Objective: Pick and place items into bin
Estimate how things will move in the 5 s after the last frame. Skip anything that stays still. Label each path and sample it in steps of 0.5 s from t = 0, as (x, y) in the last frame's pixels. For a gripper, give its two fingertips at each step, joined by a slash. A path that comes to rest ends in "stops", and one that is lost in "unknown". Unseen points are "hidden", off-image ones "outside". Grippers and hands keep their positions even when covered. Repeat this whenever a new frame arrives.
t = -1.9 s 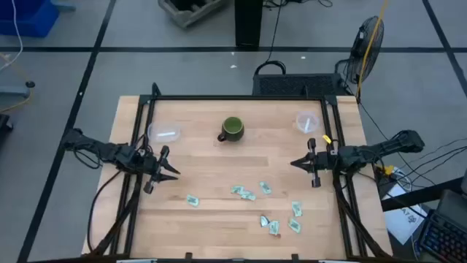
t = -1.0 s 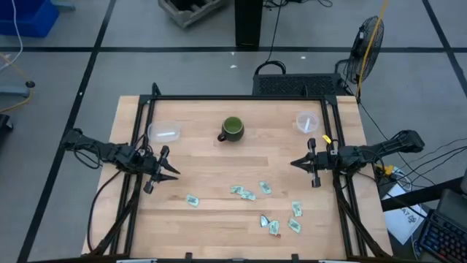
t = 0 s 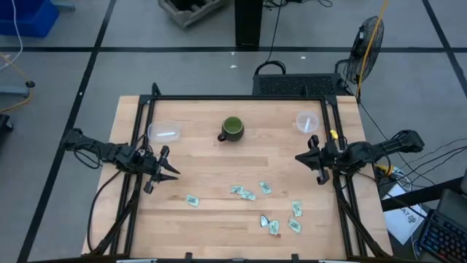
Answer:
robot's right gripper: (294, 159)/(294, 158) (298, 153)/(298, 153) (285, 186)/(284, 185) (300, 200)/(301, 195) (297, 206)/(299, 201) (298, 206)/(300, 201) (296, 208)/(298, 203) (298, 209)/(299, 206) (294, 202)/(294, 202) (284, 175)/(284, 175) (298, 134)/(298, 134)

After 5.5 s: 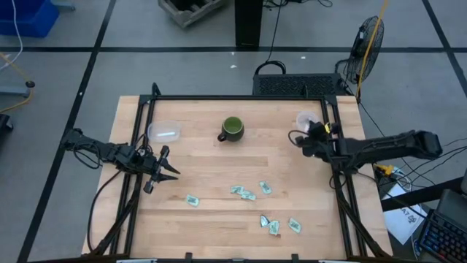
robot's right gripper: (311, 120)/(311, 120) (313, 119)/(313, 119) (308, 120)/(309, 120) (297, 121)/(302, 118) (278, 160)/(277, 155) (279, 185)/(278, 179) (284, 210)/(285, 202) (290, 227)/(291, 218) (291, 221)/(292, 214) (285, 201)/(287, 196) (280, 183)/(281, 180)

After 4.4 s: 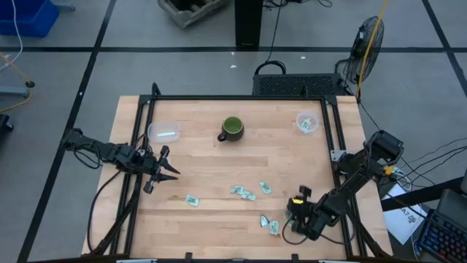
mint green packet: (290, 218) hidden hidden (269, 185) (274, 186) (276, 187) (278, 186) hidden hidden hidden hidden
robot's right gripper: (286, 207)/(288, 200) (281, 185)/(282, 182) (278, 176)/(278, 176) (269, 174)/(269, 173) (273, 187)/(275, 179) (274, 186)/(276, 179) (275, 185)/(277, 178) (273, 180)/(273, 178) (271, 166)/(271, 166) (282, 137)/(282, 137) (303, 122)/(303, 121)

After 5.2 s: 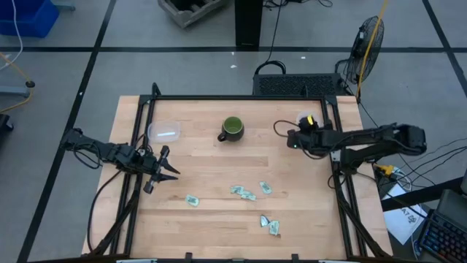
robot's left gripper: (180, 174)/(178, 179) (180, 174)/(178, 179) (180, 174)/(178, 179) (180, 174)/(178, 179) (180, 174)/(178, 179) (180, 165)/(179, 170) (173, 157)/(170, 161) (188, 170)/(187, 174) (203, 192)/(202, 199) (199, 201)/(199, 209) (199, 201)/(199, 208)
robot's right gripper: (307, 118)/(307, 118) (305, 116)/(305, 116) (304, 116)/(308, 115) (269, 131)/(272, 127) (262, 167)/(263, 161) (272, 181)/(270, 174) (275, 181)/(272, 174) (277, 186)/(273, 179) stops

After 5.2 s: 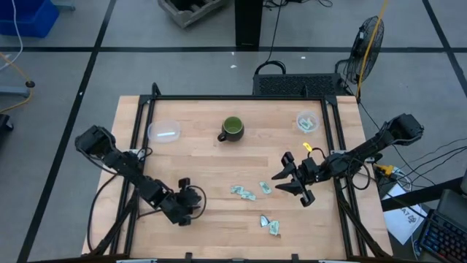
robot's left gripper: (199, 199)/(199, 207) (200, 198)/(200, 201) (201, 194)/(201, 195) (189, 169)/(190, 171) (175, 139)/(176, 140) (167, 125)/(167, 125) (171, 129)/(171, 129) (166, 126)/(171, 127) (196, 134)/(199, 138) (206, 150)/(207, 157) (223, 172)/(224, 181)
robot's right gripper: (275, 186)/(272, 179) (275, 186)/(272, 179) (272, 182)/(270, 175) (272, 183)/(270, 176) (272, 182)/(270, 175) (271, 181)/(269, 174) (271, 180)/(269, 173) (270, 179)/(268, 172) (266, 182)/(265, 175) (259, 189)/(259, 182) (253, 192)/(252, 185)

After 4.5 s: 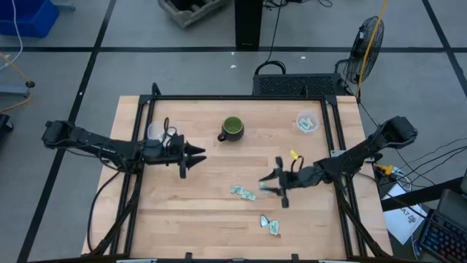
mint green packet: (237, 190) (237, 190) (237, 190) (238, 191) (238, 190) (237, 188) (228, 178) (203, 151) hidden hidden (174, 132)
robot's left gripper: (206, 150)/(207, 157) (223, 172)/(224, 181) (236, 185)/(236, 194) (237, 189)/(236, 197) (236, 186)/(236, 195) (236, 189)/(236, 190) (229, 181)/(229, 182) (202, 145)/(202, 146) (172, 123)/(173, 123) (170, 127)/(172, 128) (212, 142)/(216, 147)

